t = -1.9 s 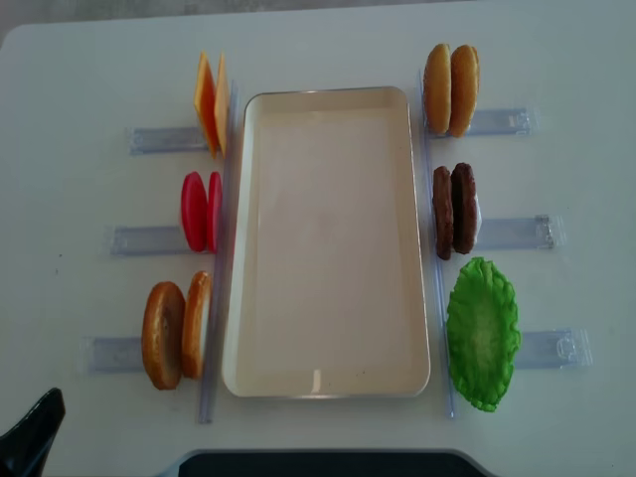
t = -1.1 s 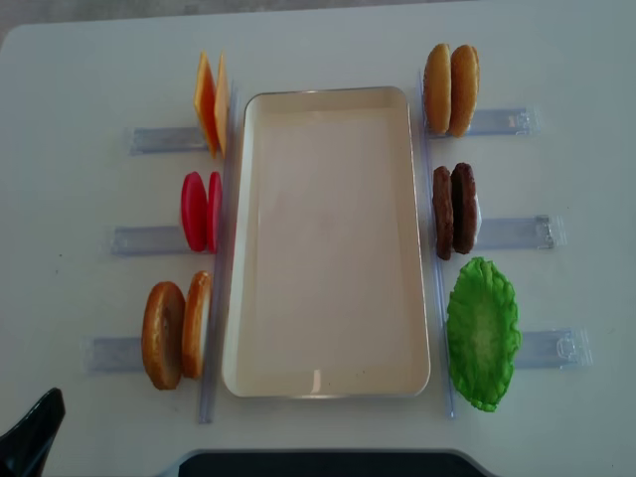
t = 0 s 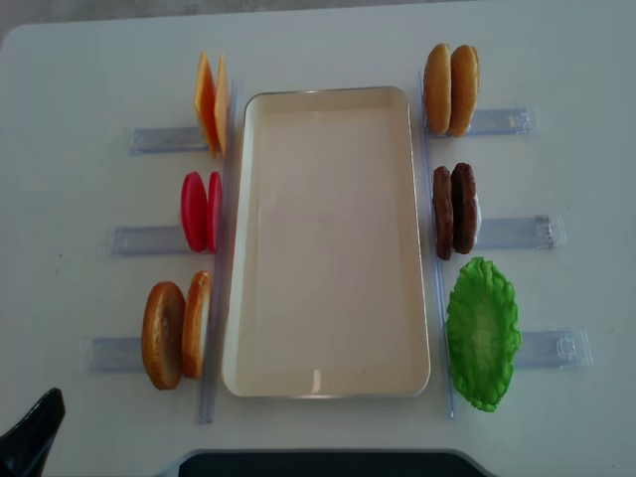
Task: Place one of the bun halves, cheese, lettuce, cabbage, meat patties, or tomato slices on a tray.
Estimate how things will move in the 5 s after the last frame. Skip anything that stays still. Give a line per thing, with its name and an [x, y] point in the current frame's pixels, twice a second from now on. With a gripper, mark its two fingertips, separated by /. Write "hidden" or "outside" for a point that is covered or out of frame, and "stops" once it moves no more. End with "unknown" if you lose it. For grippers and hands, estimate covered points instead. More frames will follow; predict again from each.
robot's left gripper: [3, 359]/[71, 366] [3, 360]/[65, 366] [3, 365]/[61, 367] outside/[27, 364] outside/[6, 320] outside/[5, 312] outside/[41, 303] [9, 313]/[65, 297] [36, 318]/[89, 300] [84, 329]/[139, 315] [151, 342]/[204, 330]

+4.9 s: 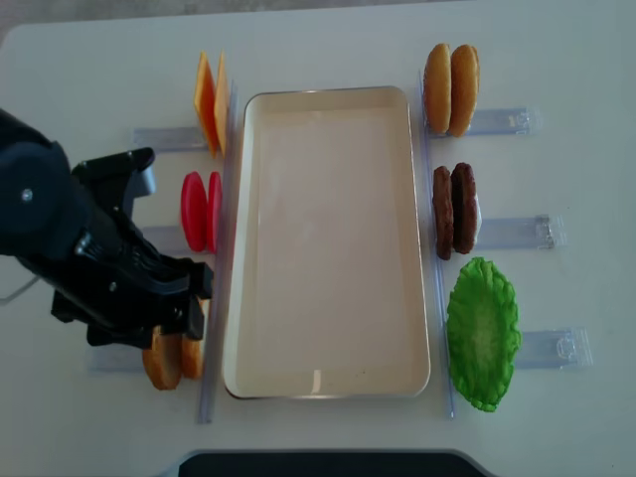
bun half with white cut face: [197, 325] [197, 325] [197, 325] [197, 325] [197, 325] [196, 323] [191, 306] [185, 289] [200, 257] [271, 261] [330, 253]
robot's left gripper: [149, 338]/[202, 327] [167, 309]/[218, 295] [165, 318]/[217, 306] [171, 324]/[222, 313] [174, 327]/[224, 318] [184, 327]/[211, 323] [183, 332]/[198, 331] [173, 295]/[189, 294] [177, 260]/[193, 258] [274, 257]/[288, 254] [337, 239]/[348, 235]

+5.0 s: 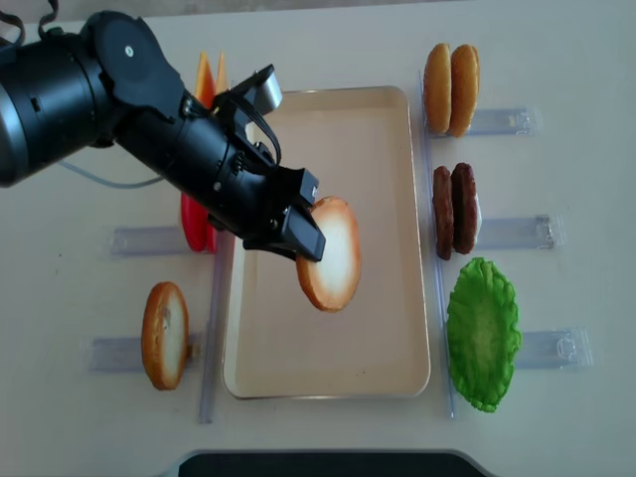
bun half with white cut face: [329, 253] [343, 250] [346, 250] [346, 251] [347, 252] [346, 256] [349, 263] [352, 270] [347, 276] [342, 284] [340, 292]
robot's left gripper: [336, 244]/[347, 240] [352, 238]/[363, 233] [354, 243]/[365, 239] [354, 238]/[364, 233] [356, 245]/[367, 241] [355, 245]/[366, 240] [360, 258]/[371, 254] [361, 260]/[371, 256] [341, 278]/[354, 273] [327, 283]/[360, 273] [299, 305]/[337, 295]

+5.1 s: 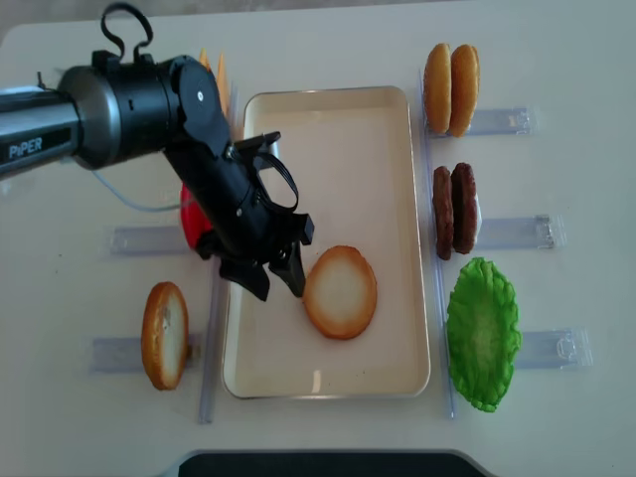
robot's left gripper: [282, 296]/[322, 287] [229, 195]/[274, 191] [180, 181]/[226, 182] [60, 166]/[107, 163] [15, 169]/[63, 166] [3, 171]/[51, 167] outside/[3, 121] outside outside outside/[11, 362] outside/[20, 365]

